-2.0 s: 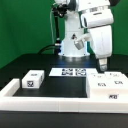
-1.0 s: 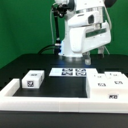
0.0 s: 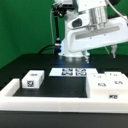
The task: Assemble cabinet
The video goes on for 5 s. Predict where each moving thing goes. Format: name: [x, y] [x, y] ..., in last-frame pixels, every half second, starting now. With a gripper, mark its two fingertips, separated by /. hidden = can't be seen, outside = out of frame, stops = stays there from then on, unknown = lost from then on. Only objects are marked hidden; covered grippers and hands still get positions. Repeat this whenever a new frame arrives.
gripper: [90, 63]/[109, 59] [99, 65]/[119, 61] [93, 69]/[111, 66] [94, 70]/[113, 66] [93, 78]/[112, 74] [94, 82]/[113, 78] [94, 82]/[113, 78] [94, 82]/[113, 78] [95, 82]/[114, 78] [96, 82]/[115, 78] [97, 80]/[116, 77]

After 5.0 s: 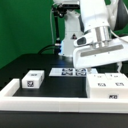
white cabinet body: [109, 88] [109, 88] [109, 88] [108, 88] [108, 88] [108, 88] [108, 88] [108, 87] [105, 78] [106, 78] [106, 72]
white cabinet door: [118, 80] [118, 80] [118, 80] [117, 80] [117, 80] [117, 80] [117, 80] [116, 80] [113, 71] [115, 70] [114, 68]
gripper: [97, 80]/[116, 77] [96, 76]/[116, 74] [91, 79]/[111, 77] [92, 83]/[112, 81] [97, 83]/[109, 82] [100, 82]/[106, 82] [100, 82]/[106, 82] [100, 82]/[106, 82] [97, 62]/[104, 62] [98, 61]/[105, 60] [99, 48]/[106, 47]

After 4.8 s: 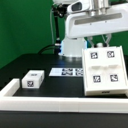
white cabinet body: [104, 71] [108, 72] [107, 75] [109, 76] stops
white cabinet door: [112, 67] [117, 70] [117, 74] [120, 77] stops
gripper: [97, 51]/[103, 50] [102, 48]/[110, 47] [103, 50]/[111, 49] [106, 51]/[114, 50] [105, 52]/[116, 50] [95, 43]/[118, 39] [91, 40]/[113, 37] [58, 51]/[78, 48] [53, 54]/[73, 51] [31, 63]/[49, 61] [25, 67]/[43, 65]

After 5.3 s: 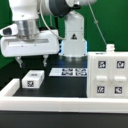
white rectangular cabinet top block: [33, 79] [33, 79] [33, 79] [34, 75] [36, 71] [38, 65] [47, 54] [55, 43] [61, 38] [82, 29] [92, 32]
gripper: [23, 67]/[41, 66] [23, 72]/[40, 71] [24, 76]/[41, 76] [25, 78]/[40, 77] [25, 78]/[40, 77] [30, 64]/[45, 63] [34, 61]/[50, 60] [46, 44]/[63, 43] [49, 37]/[67, 36] [71, 27]/[91, 27] [82, 25]/[103, 24]

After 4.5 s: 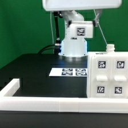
white rectangular cabinet top block: [82, 29] [92, 32] [102, 36] [111, 39] [112, 42] [113, 44] [113, 45] [113, 45] [113, 45] [113, 44] [110, 45]
gripper: [71, 27]/[91, 27] [82, 25]/[103, 24] [95, 31]/[116, 30] [99, 36]/[120, 36] [101, 40]/[122, 39] [101, 42]/[122, 42] [100, 42]/[123, 42] [100, 42]/[124, 42] [101, 44]/[125, 44] [103, 44]/[123, 44] [101, 45]/[121, 45]

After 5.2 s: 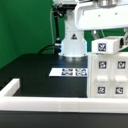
gripper: [102, 46]/[121, 45] [104, 45]/[119, 46] [109, 46]/[115, 46] [112, 46]/[111, 47] [111, 45]/[113, 46] [110, 36]/[122, 34] [105, 34]/[127, 33] [104, 35]/outside [106, 35]/[125, 34] [112, 38]/[121, 35] [112, 45]/[116, 41]

